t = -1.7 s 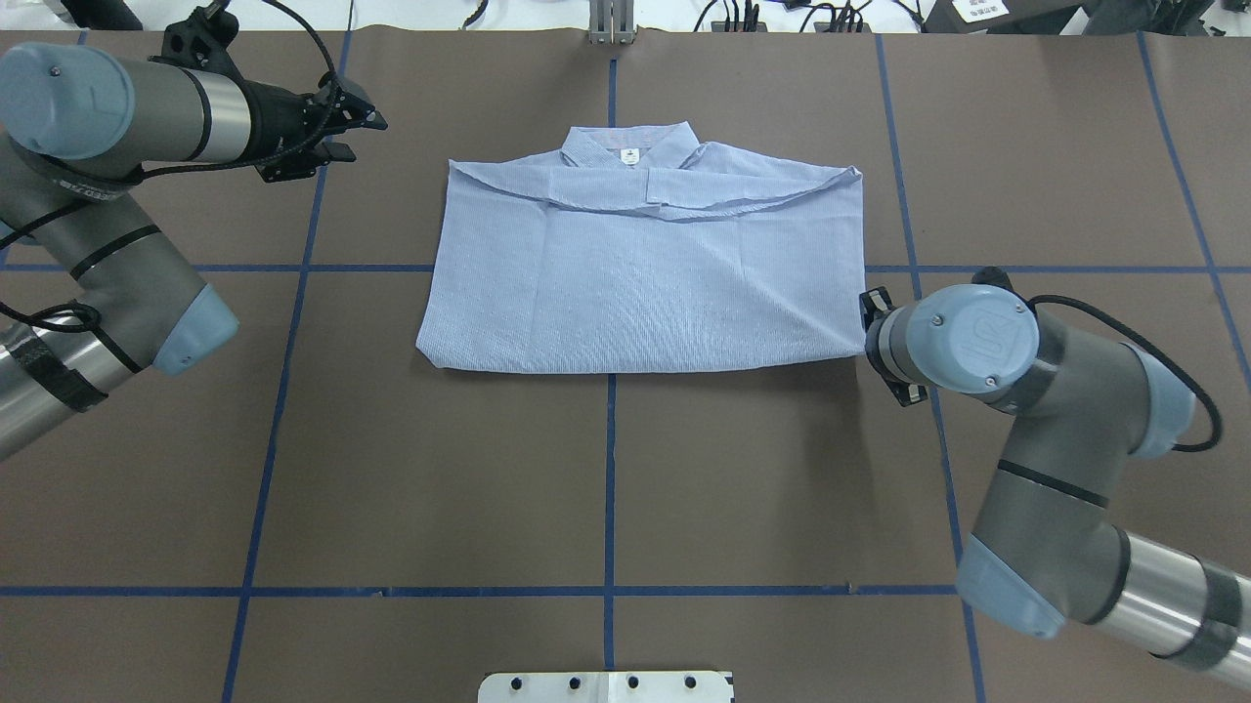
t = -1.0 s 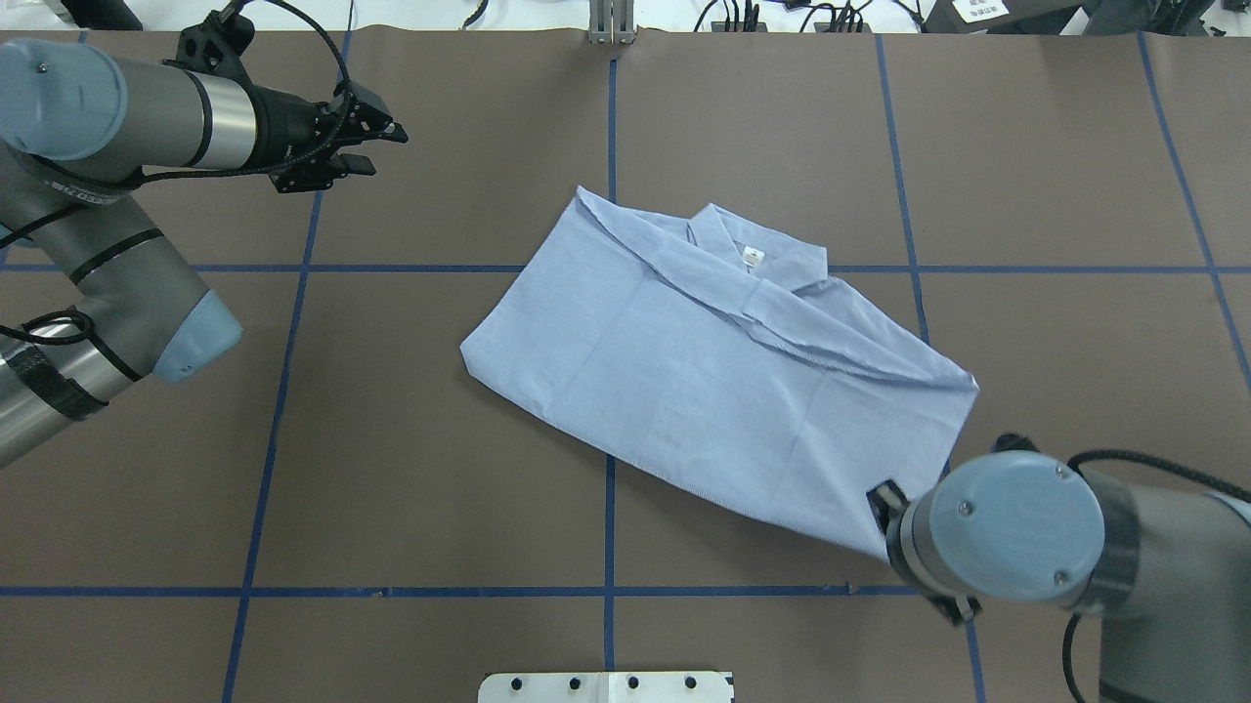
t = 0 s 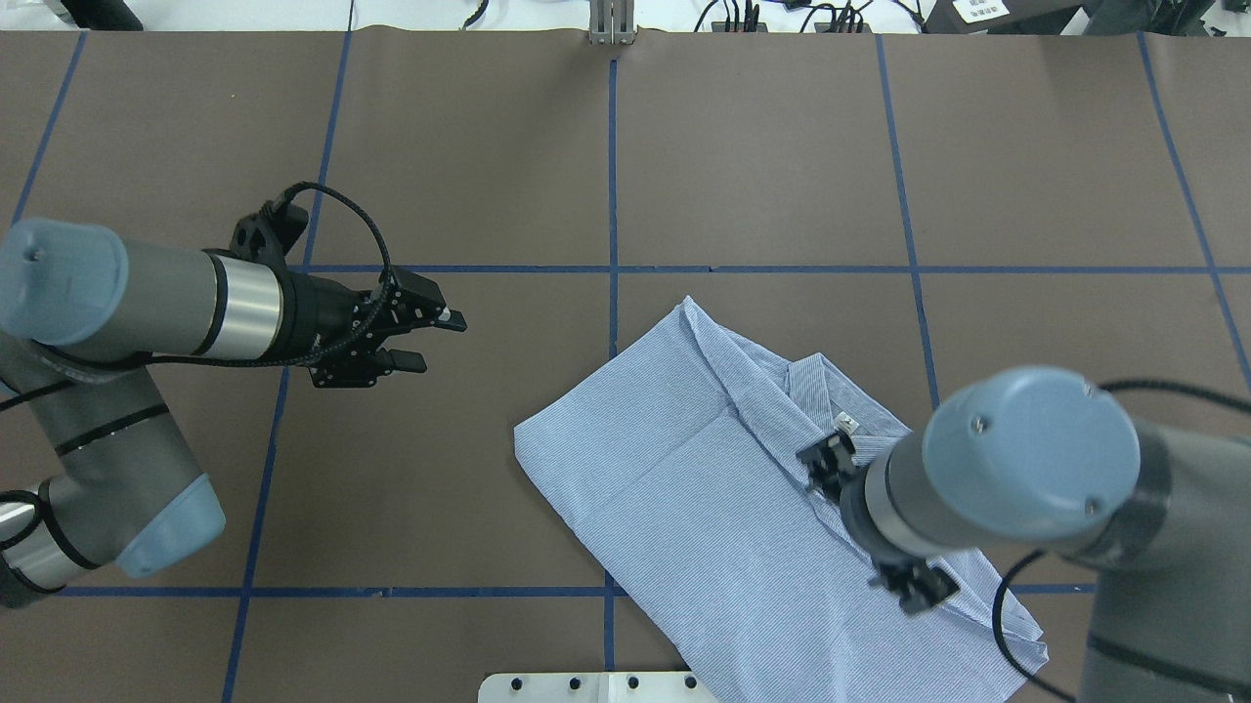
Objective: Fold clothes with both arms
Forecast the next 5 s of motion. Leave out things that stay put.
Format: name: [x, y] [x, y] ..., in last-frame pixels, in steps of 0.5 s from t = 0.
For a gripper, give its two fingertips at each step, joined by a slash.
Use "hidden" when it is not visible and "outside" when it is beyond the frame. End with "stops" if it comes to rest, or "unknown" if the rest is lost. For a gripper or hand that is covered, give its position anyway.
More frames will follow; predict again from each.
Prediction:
light blue striped shirt: [772, 527] [772, 527] [772, 527] [772, 527] [768, 524] [740, 500] [656, 427] [613, 386] [601, 368] [589, 349] [582, 340]
robot's left gripper: [425, 355]/[461, 318] [477, 443]/[517, 410] [514, 467]/[552, 437] [523, 467]/[556, 442] [522, 461]/[544, 443] [507, 419]/[507, 419] [466, 279]/[466, 279] [464, 151]/[465, 150] [445, 106]/[460, 99] [348, 122]/[385, 102] [281, 157]/[317, 137]
robot's right gripper: [817, 509]/[873, 592] [850, 296]/[910, 365] [865, 247]/[920, 312] [873, 248]/[927, 311] [877, 250]/[931, 312] [880, 246]/[934, 308] [880, 244]/[934, 306] [860, 245]/[914, 306] [786, 269]/[837, 329] [692, 326]/[753, 375] [651, 407]/[726, 421]

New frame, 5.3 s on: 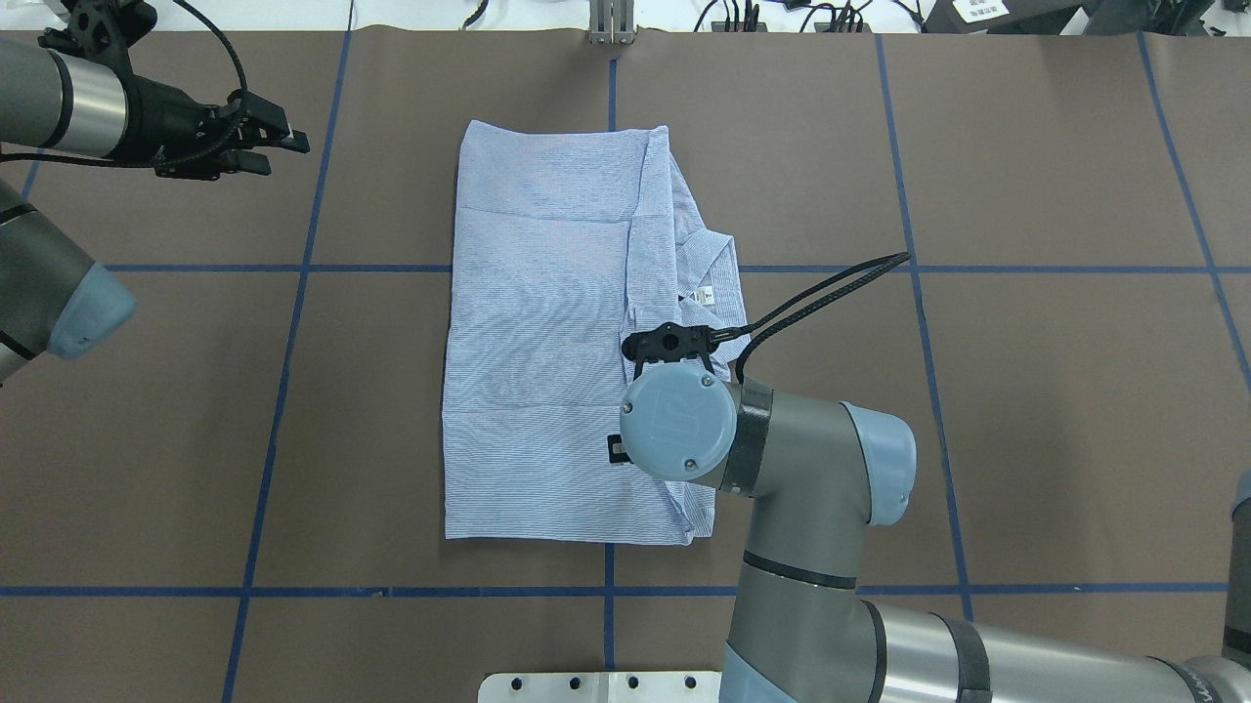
robot's right gripper: [646, 452]/[722, 444] [658, 481]/[728, 453] [659, 489]/[725, 457] [675, 491]/[740, 458] [731, 488]/[796, 451] [759, 493]/[827, 456] [701, 454]/[768, 419] [697, 427]/[763, 395] [762, 397]/[828, 365] [776, 380]/[845, 350] [738, 386]/[815, 391]

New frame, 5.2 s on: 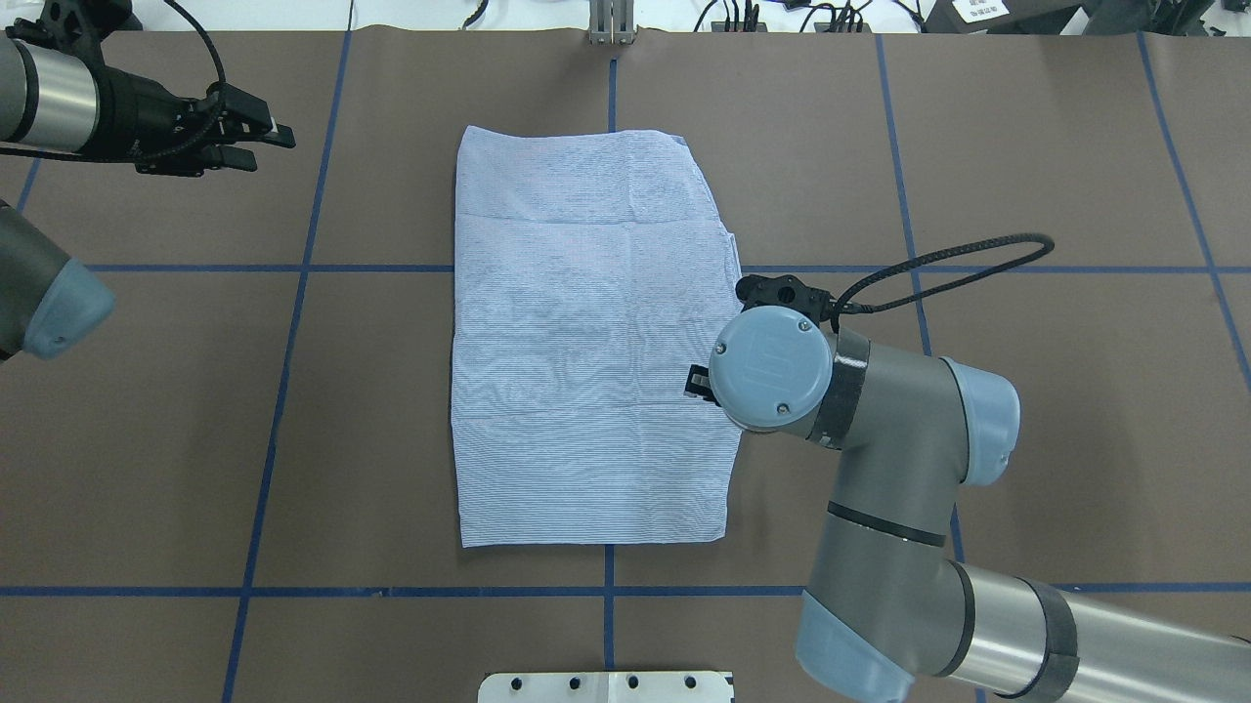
robot's left gripper: [256, 162]/[292, 141] [255, 163]/[290, 141] [254, 162]/[290, 140] [254, 159]/[290, 138] [253, 156]/[289, 135] [252, 154]/[288, 133] [250, 155]/[285, 133] [246, 157]/[282, 133] [289, 227]/[326, 191] [402, 387]/[437, 347] [452, 505]/[486, 465]
robot's right gripper: [719, 396]/[795, 416] [688, 430]/[746, 485] [702, 453]/[735, 515] [701, 477]/[731, 539] [701, 485]/[730, 543] [705, 491]/[724, 529] [711, 507]/[712, 510] [704, 500]/[705, 502] [713, 497]/[713, 499] stops

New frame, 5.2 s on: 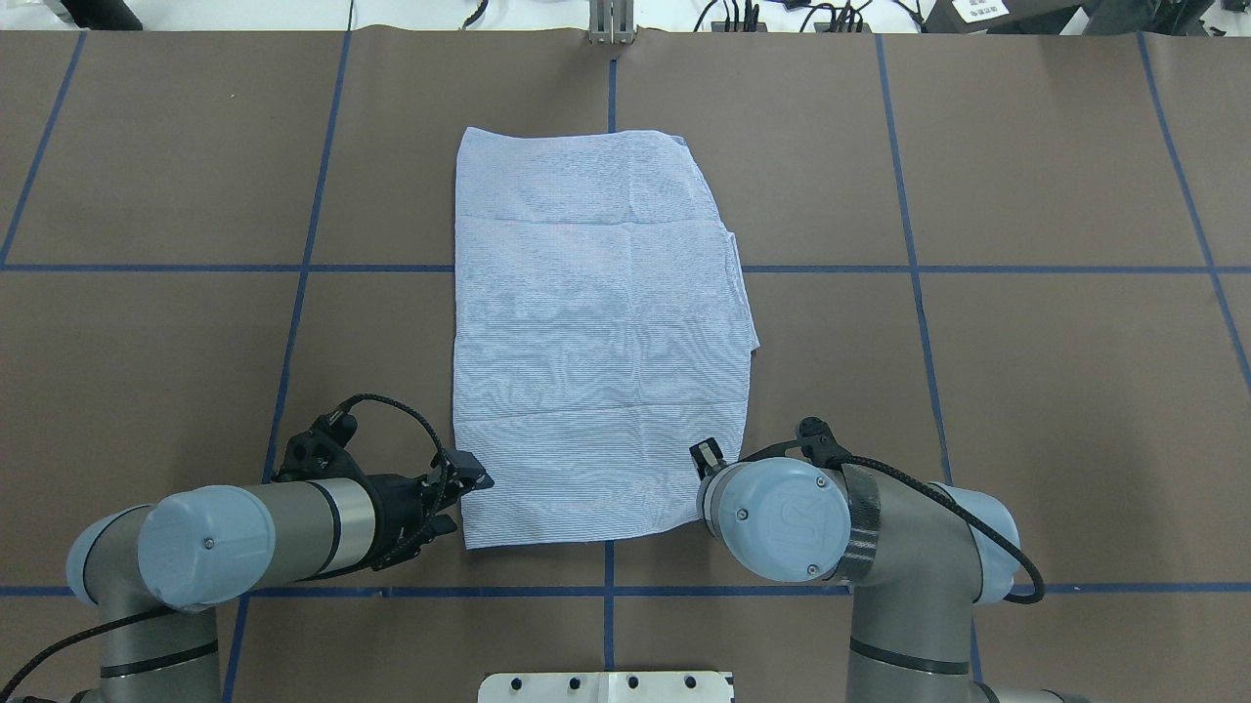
light blue striped shirt: [596, 340] [596, 340] [596, 340] [591, 354] [581, 363] [578, 324] [566, 313] [559, 289] [557, 260] stops
robot's left gripper: [454, 519]/[488, 479] [462, 550]/[493, 515] [478, 535]/[485, 527] [470, 532]/[471, 532] [444, 483]/[445, 482] [441, 317]/[442, 316] [431, 245]/[432, 244] [437, 212]/[438, 211] [441, 185]/[448, 178] [406, 156]/[433, 129] [347, 143]/[380, 125]
robot's right gripper: [716, 496]/[717, 498] [717, 496]/[718, 498] [718, 496]/[719, 498] [721, 496]/[722, 498] [740, 452]/[741, 454] [692, 300]/[692, 302] [657, 223]/[658, 224] [653, 203]/[654, 204] [666, 192]/[673, 203] [676, 143]/[707, 190] [738, 128]/[787, 173]

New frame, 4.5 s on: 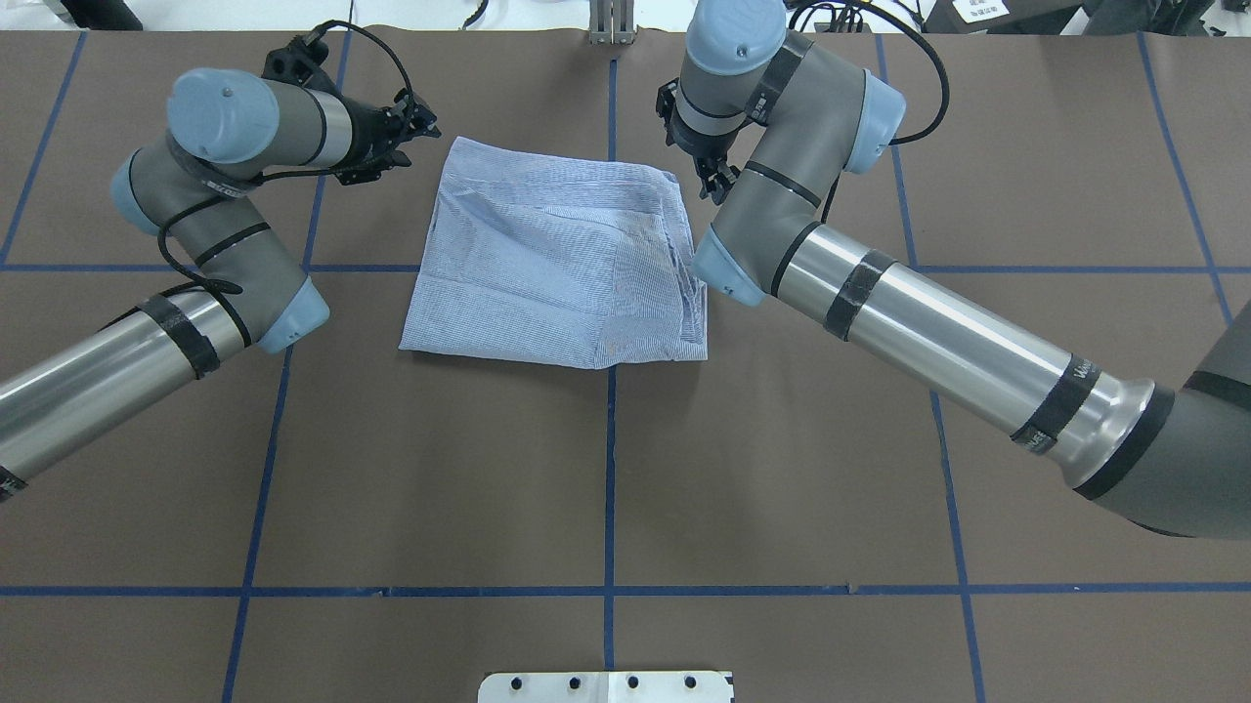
robot's left gripper: [407, 158]/[435, 132] [351, 143]/[384, 124] [235, 139]/[270, 135] [46, 125]/[85, 138] outside outside outside outside outside outside outside
robot's right gripper: [676, 145]/[705, 190] [732, 128]/[780, 173] [875, 126]/[939, 156] [1075, 148]/[1151, 161] outside outside outside outside outside outside outside

